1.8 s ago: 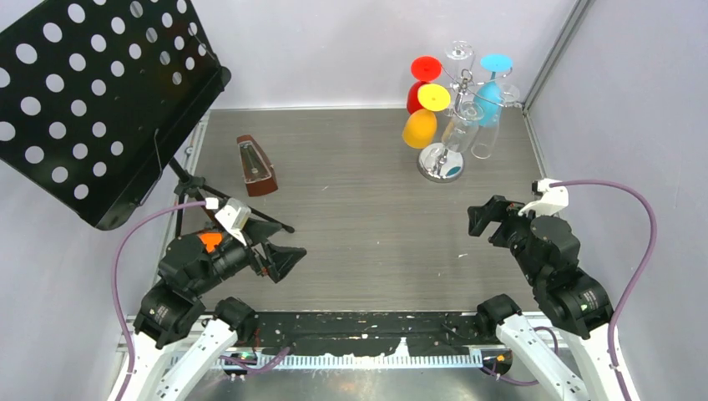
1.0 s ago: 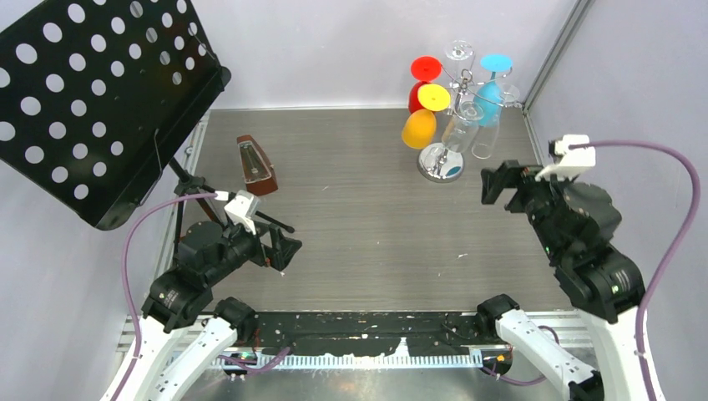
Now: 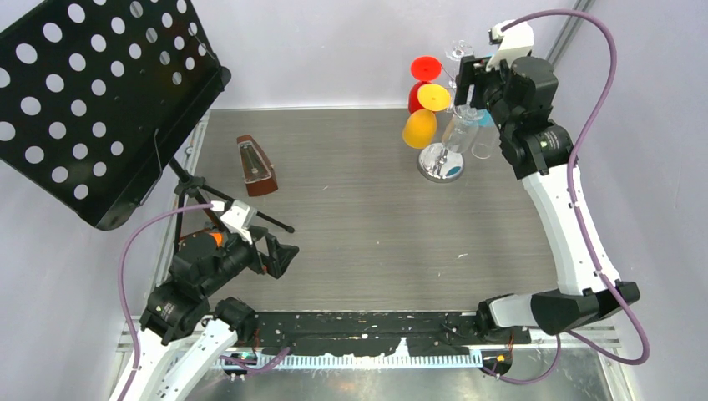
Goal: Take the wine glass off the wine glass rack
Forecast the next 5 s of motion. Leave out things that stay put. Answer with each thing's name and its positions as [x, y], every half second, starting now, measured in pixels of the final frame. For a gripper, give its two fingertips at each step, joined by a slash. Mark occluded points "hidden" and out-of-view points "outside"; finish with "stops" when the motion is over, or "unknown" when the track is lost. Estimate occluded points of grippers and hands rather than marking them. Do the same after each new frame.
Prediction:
blue wine glass: [490, 91] [490, 91] [490, 91] [490, 91] [490, 91] [490, 91] [490, 91] [490, 93] [491, 95] [494, 103] [497, 110]
clear wine glass: [461, 127] [461, 127] [461, 127] [461, 127] [461, 127] [461, 127] [461, 127] [458, 126] [455, 125] [448, 127] [442, 128]
clear champagne flute: [491, 125] [491, 125] [491, 125] [491, 125] [491, 125] [491, 125] [491, 125] [489, 127] [486, 129] [483, 136] [479, 143]
clear stemmed glass: [455, 72] [455, 72] [455, 72] [455, 72] [455, 72] [455, 72] [455, 72] [455, 72] [457, 73] [464, 77] [472, 81]
robot's right gripper: [459, 78]/[492, 73] [464, 61]/[485, 58] [461, 63]/[478, 61] [460, 65]/[473, 63] [458, 70]/[468, 68] [461, 70]/[466, 70] stops

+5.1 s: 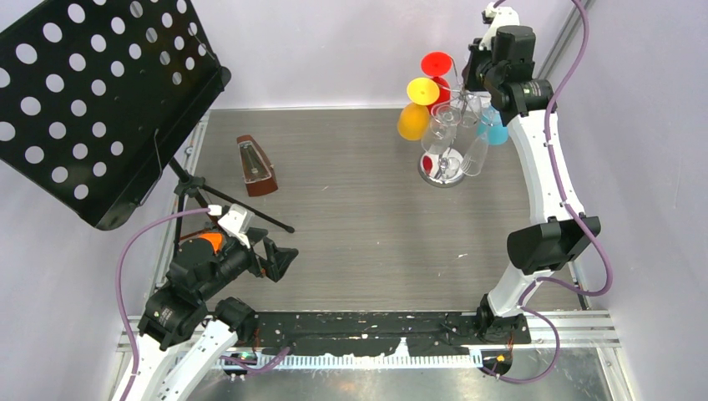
robot's right gripper: [464, 72]/[465, 72] [467, 72]/[468, 72] [468, 68]/[472, 68] [467, 57]/[479, 57] [467, 70]/[478, 70] [465, 75]/[475, 75] [465, 78]/[471, 78] [467, 78]/[469, 78] [467, 76]/[469, 76] [466, 77]/[467, 77] [461, 79]/[462, 79]

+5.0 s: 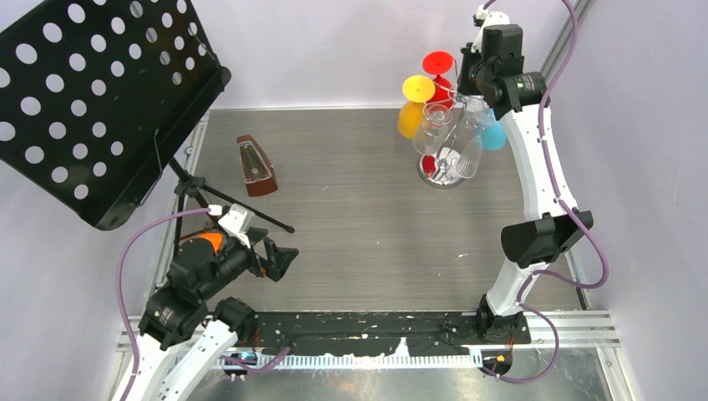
chrome wine glass rack: [452, 130] [451, 130] [447, 131] [432, 134] [417, 137] [406, 143] [398, 152] [403, 166] [404, 173] stops
yellow wine glass: [415, 106] [415, 106] [411, 107] [396, 112] [381, 117] [369, 126] [360, 138] [361, 157] [362, 166] stops
red wine glass: [438, 81] [438, 81] [435, 83] [417, 87] [399, 91] [385, 98] [373, 107] [373, 122] [373, 132] stops
blue wine glass: [496, 116] [494, 117] [492, 119] [478, 119] [463, 120] [451, 122] [443, 127] [445, 141] [445, 149] stops
clear wine glass: [433, 128] [431, 128] [428, 127] [416, 133] [404, 138] [395, 148] [388, 160] [393, 178] [395, 187] stops
clear champagne flute: [471, 147] [469, 147] [466, 149] [455, 151] [444, 153] [436, 158] [431, 166] [435, 178] [436, 185] stops
clear stemmed glass: [475, 83] [473, 84] [470, 85] [453, 87] [435, 89] [420, 93] [409, 100] [410, 113] [410, 122] stops
robot's right gripper: [460, 80]/[461, 80] [459, 80]/[460, 80] [457, 80]/[459, 80] [447, 82]/[448, 82] [427, 85]/[428, 85] [406, 92]/[407, 92] [403, 98]/[404, 98] [405, 116]/[406, 116] [407, 127]/[408, 127] [404, 130]/[405, 129] [401, 123]/[404, 122]

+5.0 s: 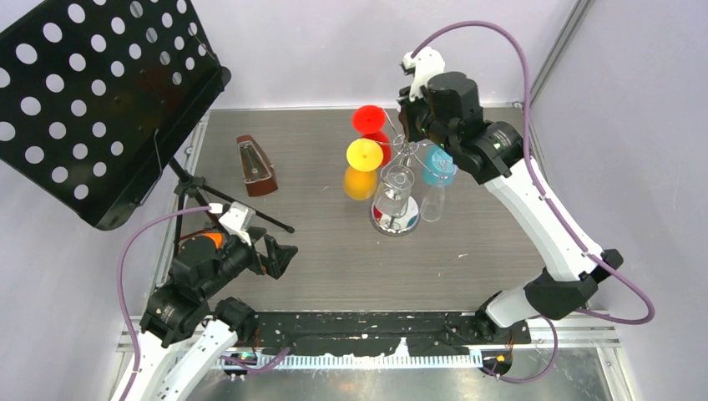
robot's left gripper: [268, 231]/[297, 246] [269, 231]/[298, 246] [270, 228]/[299, 239] [291, 219]/[314, 228] [316, 190]/[334, 188] [333, 172]/[345, 163] [344, 161]/[351, 154] [353, 160]/[356, 157] [355, 159]/[355, 158] [355, 148]/[355, 148] [353, 149]/[353, 149]
robot's right gripper: [401, 117]/[404, 116] [404, 95]/[427, 88] [437, 118]/[476, 107] [446, 160]/[484, 150] [460, 183]/[496, 175] [468, 192]/[503, 184] [471, 195]/[506, 187] [472, 198]/[507, 191] stops

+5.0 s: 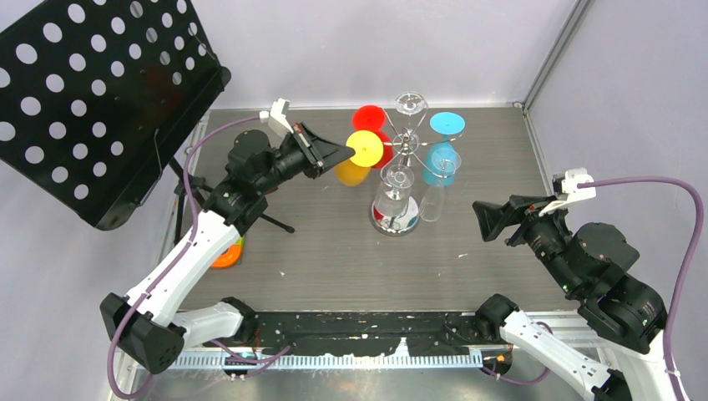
yellow wine glass: [358, 158] [352, 150] [356, 149] [360, 148] [364, 148] [367, 150] [369, 152] [371, 156] [363, 171] [350, 194] [340, 227]
robot's left gripper: [352, 149]/[352, 149] [347, 139]/[347, 138] [358, 138]/[358, 138] [360, 146]/[361, 146] [362, 153]/[362, 153] [367, 153]/[368, 153] [368, 157]/[368, 157] [366, 160]/[366, 160] [360, 170]/[360, 170] [345, 198]/[346, 198] [327, 238]/[328, 238]
robot's right gripper: [474, 201]/[508, 194] [474, 201]/[508, 194] [471, 202]/[505, 196] [471, 203]/[505, 196] [471, 203]/[504, 197] [471, 204]/[504, 198] [471, 204]/[504, 198] [471, 204]/[504, 198] [469, 204]/[502, 198] [458, 205]/[488, 196] [431, 224]/[454, 211]

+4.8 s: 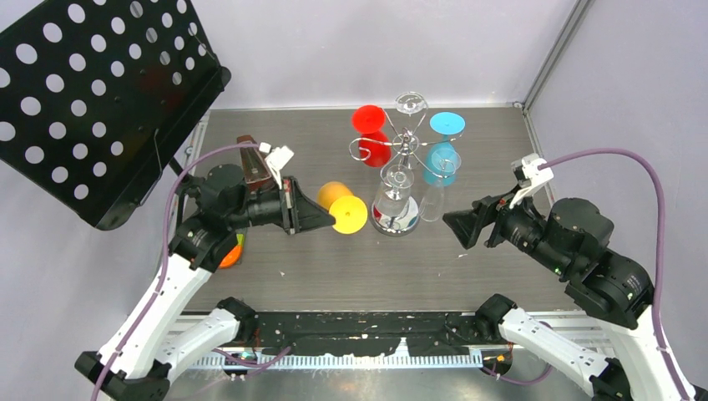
yellow wine glass: [343, 207] [337, 251] [331, 296] [317, 293] [313, 286] [314, 288] [319, 301] [323, 311] [324, 316] [326, 321] [331, 322]
robot's left gripper: [335, 219]/[335, 219] [324, 258]/[324, 258] [334, 274]/[334, 275] [332, 274]/[332, 275] [309, 254]/[330, 269] [288, 251]/[302, 253] [299, 271]/[303, 272] [308, 297]/[310, 298] [309, 315]/[310, 316] [311, 322]/[312, 323] [319, 330]/[320, 331]
robot's right gripper: [444, 214]/[470, 201] [418, 234]/[439, 222] [398, 251]/[415, 238] [381, 265]/[401, 255] [376, 276]/[397, 266] [374, 287]/[395, 275] [375, 290]/[397, 279] [371, 301]/[392, 289] [359, 324]/[380, 311] [338, 350]/[360, 338] [324, 348]/[346, 340]

